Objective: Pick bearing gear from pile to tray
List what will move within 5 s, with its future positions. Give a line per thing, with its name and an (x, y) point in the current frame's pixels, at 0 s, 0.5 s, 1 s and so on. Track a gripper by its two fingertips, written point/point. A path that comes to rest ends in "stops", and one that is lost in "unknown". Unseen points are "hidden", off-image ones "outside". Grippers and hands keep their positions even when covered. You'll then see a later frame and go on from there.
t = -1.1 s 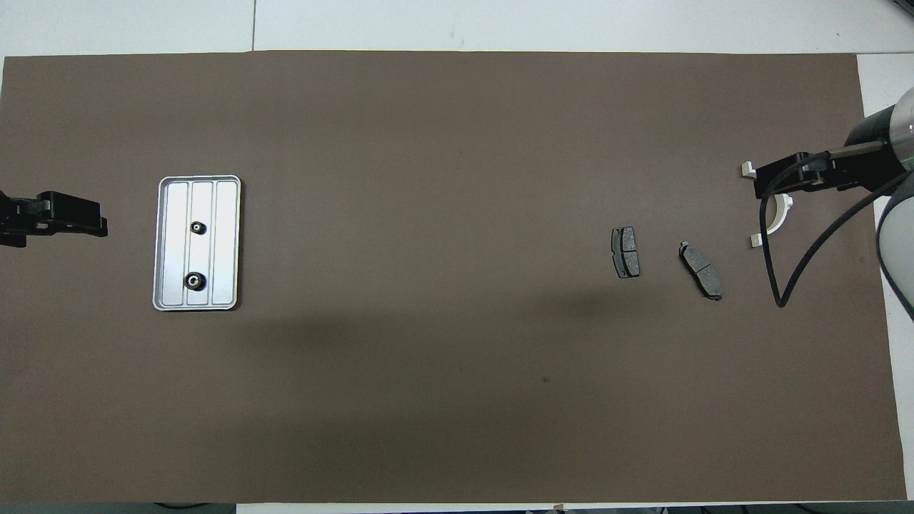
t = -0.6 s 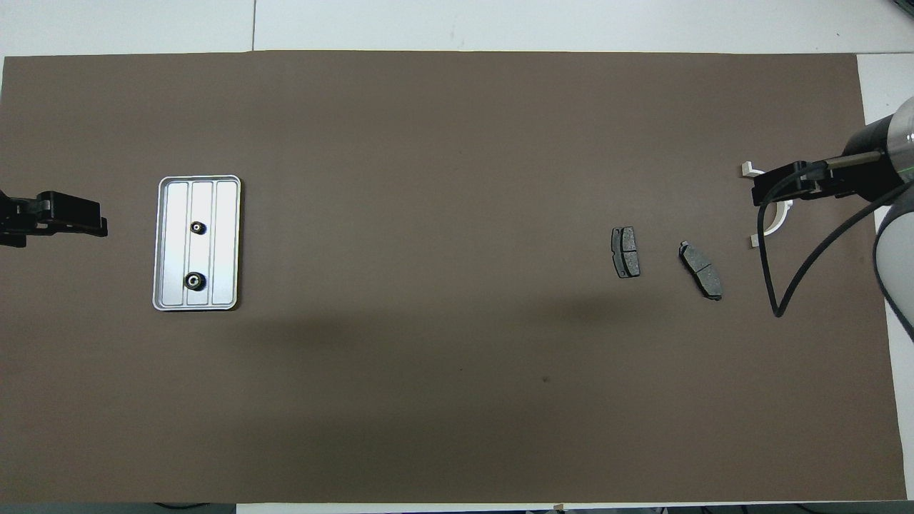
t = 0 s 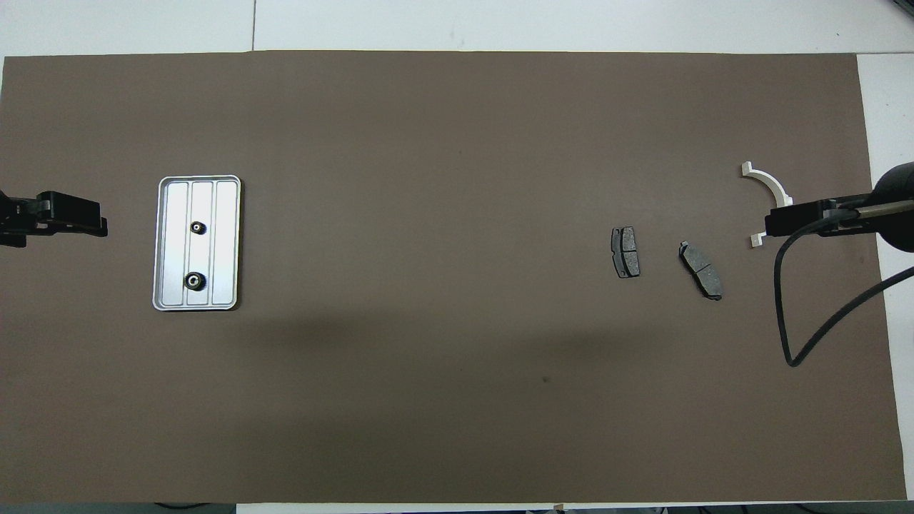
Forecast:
robot's right gripper: (853, 218)/(772, 225) outside/(838, 255) outside/(869, 257) outside/(856, 253) outside/(859, 251) outside/(859, 251) outside/(847, 242) outside/(846, 236) outside/(845, 239) outside/(845, 239) outside/(834, 241)

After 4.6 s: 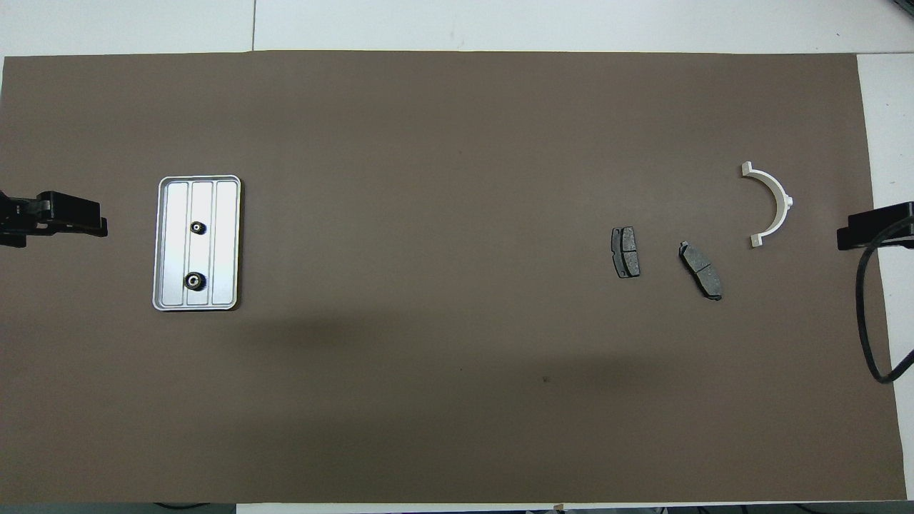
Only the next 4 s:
robot's right gripper: outside/(845, 239) outside/(834, 240) outside/(833, 240) (893, 239)/(803, 244) (892, 237)/(802, 242) (881, 234)/(791, 241) stops

